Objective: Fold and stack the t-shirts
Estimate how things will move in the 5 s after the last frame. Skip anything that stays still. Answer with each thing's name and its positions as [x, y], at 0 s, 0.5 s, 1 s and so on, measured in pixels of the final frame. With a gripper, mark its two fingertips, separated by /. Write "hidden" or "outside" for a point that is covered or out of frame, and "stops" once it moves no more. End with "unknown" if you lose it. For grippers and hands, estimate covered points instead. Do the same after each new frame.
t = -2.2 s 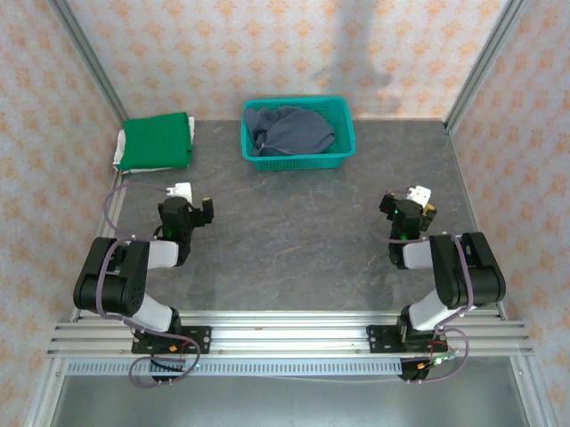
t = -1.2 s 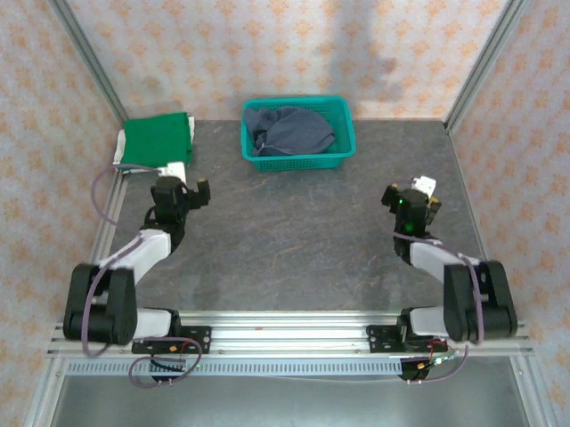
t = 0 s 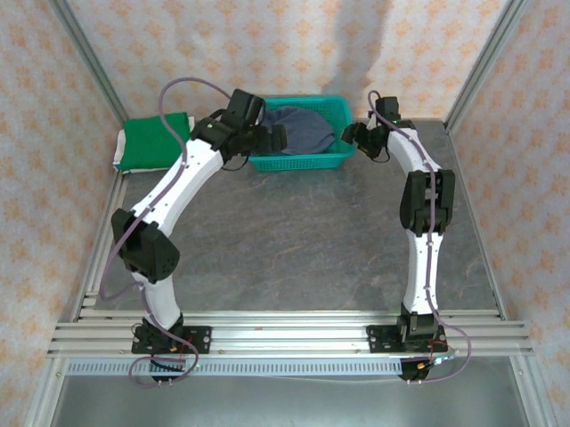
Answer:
teal plastic basket: [298, 133] [301, 150] [303, 178] [304, 191] [351, 168] [399, 149] [421, 142] [429, 142] [435, 141] stops
slate blue t-shirt: [289, 131] [294, 147] [296, 175] [293, 189] [290, 145] [282, 156] [281, 183] [285, 203] [288, 217] stops
robot's left gripper: [245, 144]/[278, 139] [254, 145]/[286, 142] [269, 172]/[300, 174] [293, 201]/[298, 202] [293, 150]/[293, 150] [273, 112]/[273, 112] [267, 185]/[299, 182] [215, 187]/[249, 176] [206, 233]/[237, 220] [224, 236]/[248, 226] [233, 240]/[250, 235]
robot's right gripper: [344, 140]/[358, 149] [349, 158]/[351, 160] [350, 206]/[352, 208] [353, 215]/[356, 217] [377, 204]/[378, 206] [413, 196]/[413, 199] [423, 183]/[423, 186] [425, 179]/[425, 181] [409, 167]/[408, 197] [344, 226]/[366, 241] [330, 234]/[345, 241]

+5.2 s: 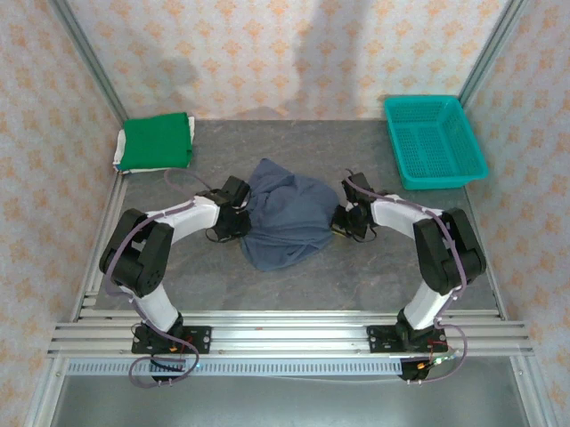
slate blue t-shirt: [287, 216] [297, 207] [307, 197] [311, 201] [312, 205] stops
robot's left gripper: [240, 233]/[240, 233] [227, 180]/[227, 180] [218, 155]/[218, 155] [207, 164]/[225, 159] [218, 222]/[242, 212] [244, 247]/[259, 240] [250, 238]/[260, 234] [254, 230]/[259, 228] [258, 235]/[258, 235] [254, 202]/[254, 202] [250, 201]/[250, 201]
robot's right gripper: [337, 230]/[337, 231] [348, 187]/[348, 187] [366, 158]/[366, 158] [331, 158]/[345, 163] [355, 195]/[384, 203] [363, 220]/[388, 232] [362, 223]/[387, 235] [364, 229]/[389, 241] [365, 230]/[390, 241] [362, 219]/[381, 232] [352, 224]/[363, 230]

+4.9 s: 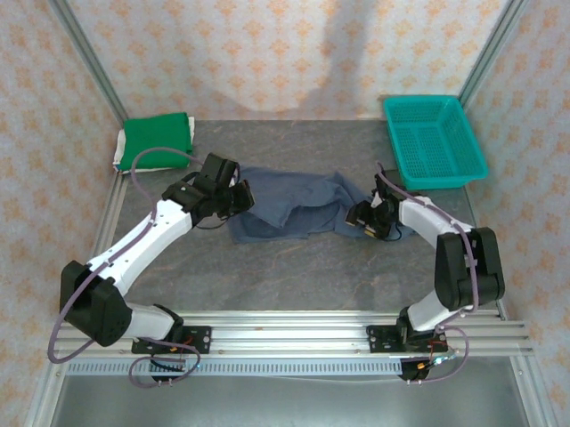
slate blue t-shirt: [312, 206] [310, 208] [309, 212] [306, 214] [305, 215] [305, 215] [305, 214] [305, 207] [293, 187] [286, 177] [286, 159]
robot's left gripper: [250, 201]/[250, 201] [235, 196]/[235, 196] [230, 198]/[230, 198] [217, 230]/[217, 230] [218, 244]/[218, 244] [219, 243]/[219, 243] [219, 244]/[219, 244] [214, 202]/[214, 202] [157, 116]/[157, 116] [135, 42]/[135, 42] [152, 41]/[152, 41]
robot's right gripper: [350, 222]/[365, 230] [366, 208]/[366, 208] [381, 191]/[381, 191] [311, 225]/[326, 222] [362, 234]/[375, 244] [359, 231]/[369, 238] [363, 230]/[363, 230] [377, 187]/[377, 187] [439, 104]/[439, 104] [461, 63]/[461, 63] [444, 65]/[444, 65]

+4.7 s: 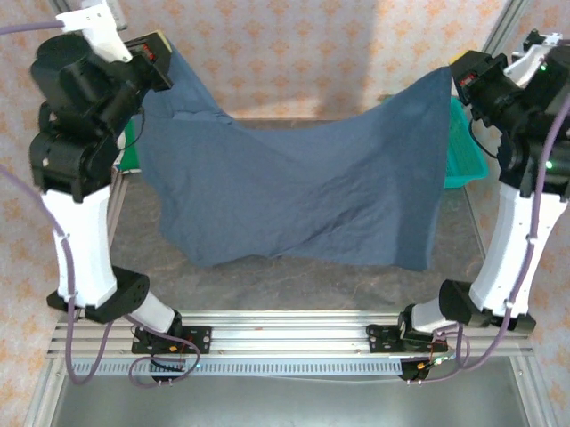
slate blue t-shirt: [294, 182] [281, 144] [242, 178] [270, 189] [289, 196] [292, 223] [291, 221] [289, 206] [289, 197] stops
robot's left gripper: [156, 35]/[156, 35] [119, 45]/[119, 45] [67, 45]/[67, 45] [163, 19]/[163, 19] [197, 83]/[225, 72] [163, 124]/[199, 111] [230, 200]/[236, 198] [234, 184]/[238, 183] [221, 141]/[238, 134] [201, 209]/[226, 199] [221, 268]/[236, 265]
robot's right gripper: [453, 60]/[453, 60] [446, 79]/[446, 79] [457, 104]/[457, 104] [430, 82]/[430, 82] [389, 89]/[397, 108] [391, 136]/[411, 153] [368, 214]/[372, 217] [361, 198]/[362, 199] [345, 143]/[357, 153] [356, 172]/[382, 184] [352, 208]/[377, 221]

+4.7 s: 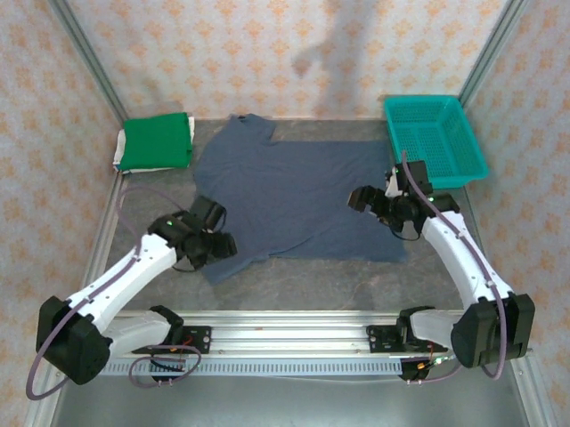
robot's left gripper: [210, 257]/[230, 250] [220, 271]/[234, 269] [229, 263]/[229, 263] [232, 228]/[232, 228] [239, 198]/[243, 199] [209, 197]/[228, 194] [215, 212]/[224, 206] [216, 217]/[226, 210] [220, 215]/[224, 212] [222, 208]/[222, 208] [219, 202]/[219, 202]
robot's right gripper: [353, 203]/[378, 216] [351, 207]/[376, 220] [350, 209]/[374, 223] [350, 210]/[374, 224] [348, 215]/[372, 228] [351, 215]/[376, 228] [353, 218]/[378, 231] [361, 216]/[386, 231] [379, 220]/[402, 238] [412, 232]/[430, 255] [402, 252]/[409, 267]

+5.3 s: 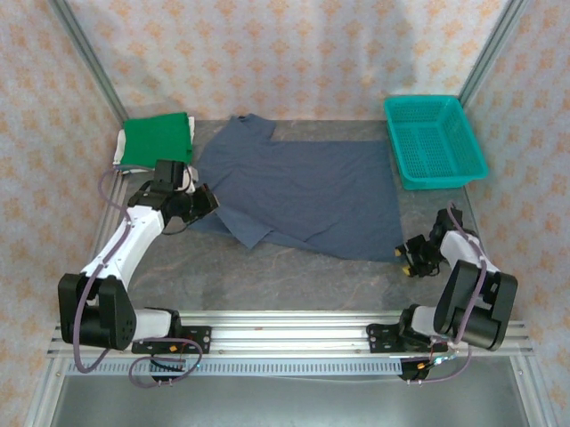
slate blue t-shirt: [294, 191] [293, 191] [291, 199] [289, 206] [288, 202] [289, 196] [291, 193] [292, 192] [292, 193] [291, 197] [291, 200]
robot's left gripper: [216, 205]/[216, 205] [207, 217]/[207, 217] [195, 266]/[195, 266] [191, 264]/[191, 264] [192, 239]/[192, 239] [195, 212]/[195, 212] [207, 190]/[207, 190] [220, 176]/[220, 176] [204, 175]/[230, 160] [192, 247]/[214, 230] [208, 231]/[211, 229]
robot's right gripper: [398, 255]/[404, 267] [408, 248]/[408, 248] [413, 255]/[413, 255] [404, 259]/[404, 259] [407, 236]/[407, 236] [406, 218]/[406, 218] [406, 214]/[406, 214] [405, 208]/[407, 211] [405, 185]/[420, 200] [393, 226]/[409, 241] [397, 232]/[401, 237]

